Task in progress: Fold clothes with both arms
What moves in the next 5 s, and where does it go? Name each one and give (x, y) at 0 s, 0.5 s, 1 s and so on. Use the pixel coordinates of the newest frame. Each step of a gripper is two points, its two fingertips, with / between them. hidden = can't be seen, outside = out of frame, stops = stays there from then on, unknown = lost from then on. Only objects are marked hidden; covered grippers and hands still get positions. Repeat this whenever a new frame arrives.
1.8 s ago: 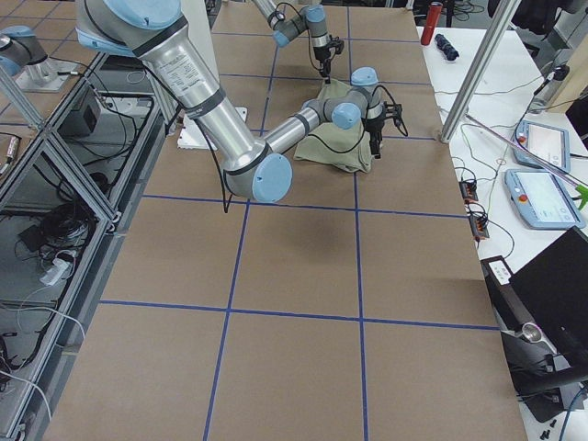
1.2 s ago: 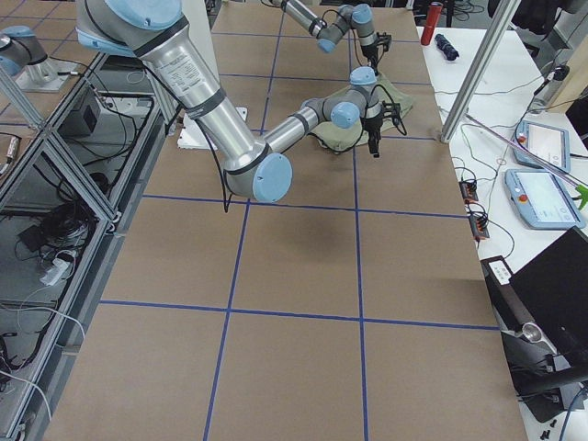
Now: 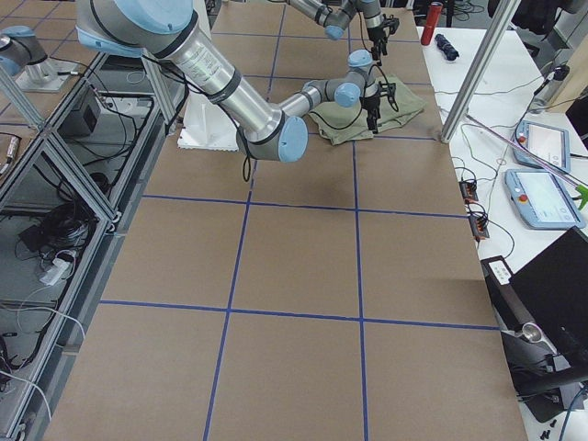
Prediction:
olive green shirt: (367, 110) (368, 110) (369, 110) (369, 109) (367, 110) (366, 110) (363, 112) (353, 121) (344, 130) stops
robot's left gripper: (385, 57)/(379, 68) (383, 58)/(378, 68) (383, 58)/(378, 68) (383, 58)/(378, 68) (383, 58)/(378, 68) (382, 58)/(377, 68) (381, 60)/(377, 70) (381, 60)/(376, 70) (381, 60)/(376, 70) (376, 63)/(372, 72) (335, 77)/(334, 82)
robot's right gripper: (378, 120)/(375, 134) (371, 127)/(370, 139) (370, 131)/(370, 141) (370, 132)/(370, 141) (369, 134)/(369, 139) (368, 133)/(368, 133) (351, 136)/(351, 136) (325, 144)/(325, 144) (316, 149)/(316, 151) (320, 135)/(319, 148) (317, 123)/(314, 141)

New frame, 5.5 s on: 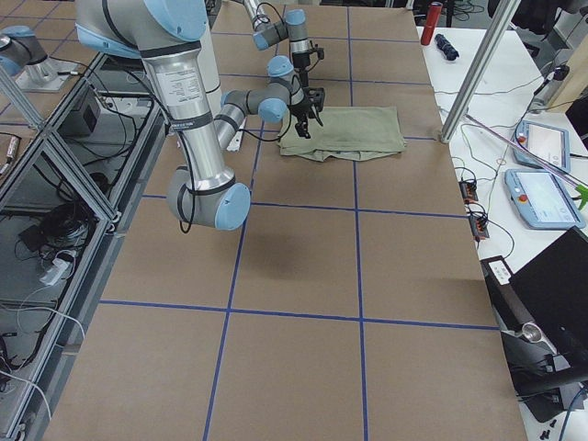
robot's left gripper: (306, 92)/(307, 97) (293, 102)/(295, 107) (287, 105)/(289, 110) (286, 106)/(288, 111) (286, 107)/(288, 112) stops
robot's right gripper: (313, 120)/(309, 138) (312, 119)/(308, 137) (311, 119)/(308, 137) (312, 119)/(308, 137) (312, 119)/(308, 137) (311, 119)/(308, 137) (310, 120)/(307, 138) (308, 123)/(300, 140) (304, 127)/(292, 141) (297, 131)/(285, 144) (294, 135)/(283, 147)

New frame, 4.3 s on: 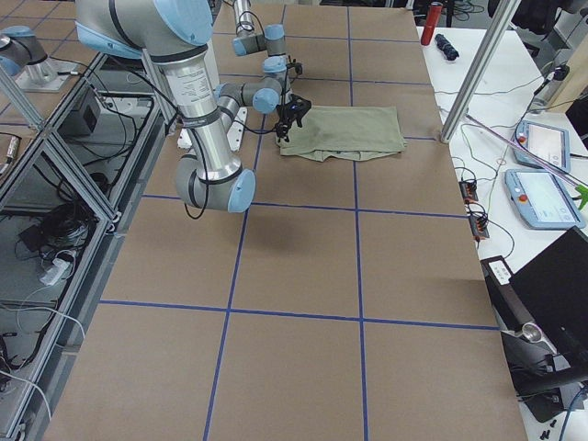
robot's right gripper: (300, 128)/(289, 142) (295, 133)/(283, 146) (294, 136)/(282, 148) (293, 131)/(286, 145) (286, 134)/(288, 146) (283, 141)/(289, 150) (283, 145)/(289, 151) (287, 148)/(287, 149) (289, 150)/(289, 150) (280, 163)/(280, 163) (273, 156)/(273, 162)

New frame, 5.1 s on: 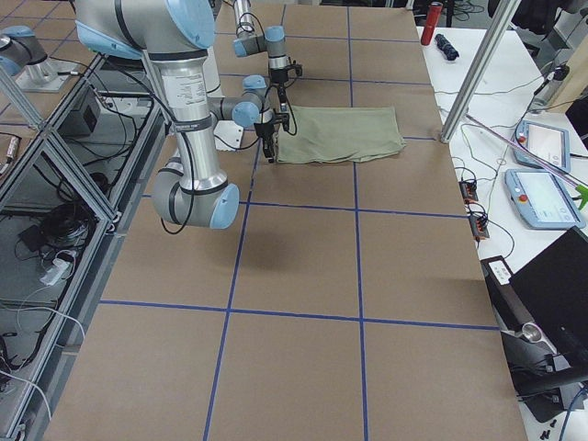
olive green shirt: (338, 134) (338, 134) (338, 134) (338, 134) (338, 134) (339, 134) (340, 133) (337, 133) (331, 133) (325, 133) (323, 133)
robot's left gripper: (284, 112)/(284, 112) (284, 112)/(284, 112) (284, 112)/(284, 112) (284, 112)/(284, 112) (284, 112)/(284, 112) (284, 112)/(284, 112) (284, 112)/(284, 112) (279, 104)/(279, 104) (267, 78)/(267, 78) (292, 87)/(292, 87) (318, 94)/(318, 95)
robot's right gripper: (275, 152)/(274, 160) (289, 132)/(283, 146) (293, 137)/(281, 150) (289, 142)/(277, 154) (287, 143)/(278, 153) (285, 144)/(281, 148) (285, 143)/(284, 144) (280, 130)/(280, 131) (268, 104)/(267, 105) (292, 114)/(292, 115) (324, 126)/(324, 127)

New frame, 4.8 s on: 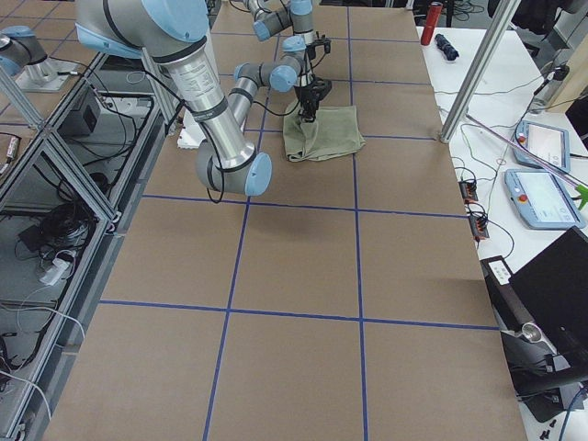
olive green shirt: (322, 133) (326, 133) (331, 133) stops
robot's left gripper: (310, 91)/(310, 91) (326, 100)/(326, 101) (339, 102)/(339, 102) (346, 104)/(346, 104) (349, 100)/(349, 107) (357, 84)/(354, 93) stops
robot's right gripper: (313, 123)/(313, 124) (338, 131)/(338, 131) (351, 133)/(351, 133) (353, 136)/(353, 136) (357, 131)/(353, 138) (348, 122)/(345, 134) (343, 127)/(344, 139) (363, 153)/(368, 162) (374, 161)/(382, 171) (362, 126)/(362, 139) (349, 132)/(346, 141)

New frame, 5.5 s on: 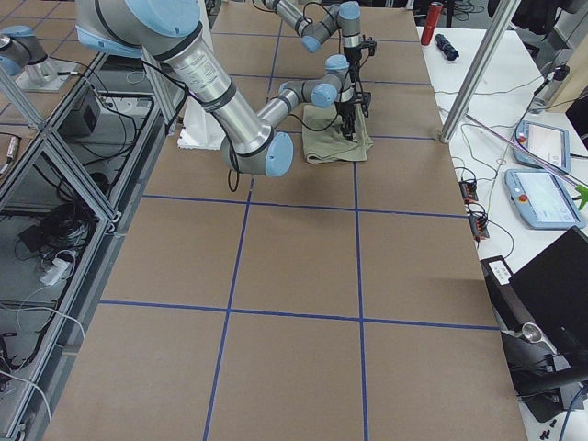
robot's left gripper: (357, 83)/(354, 91) (357, 83)/(354, 91) (357, 83)/(353, 91) (357, 83)/(353, 91) (356, 83)/(353, 91) (356, 83)/(353, 91) (356, 68)/(352, 76) (364, 27)/(357, 36) outside/(343, 2) outside outside
robot's right gripper: (353, 133)/(351, 140) (355, 136)/(353, 142) (354, 137)/(352, 141) (357, 140)/(357, 140) (368, 143)/(368, 143) (370, 141)/(369, 147) (382, 135)/(382, 149) (400, 170)/(410, 189) (376, 243)/(389, 270) (331, 275)/(337, 306) (325, 274)/(328, 305)

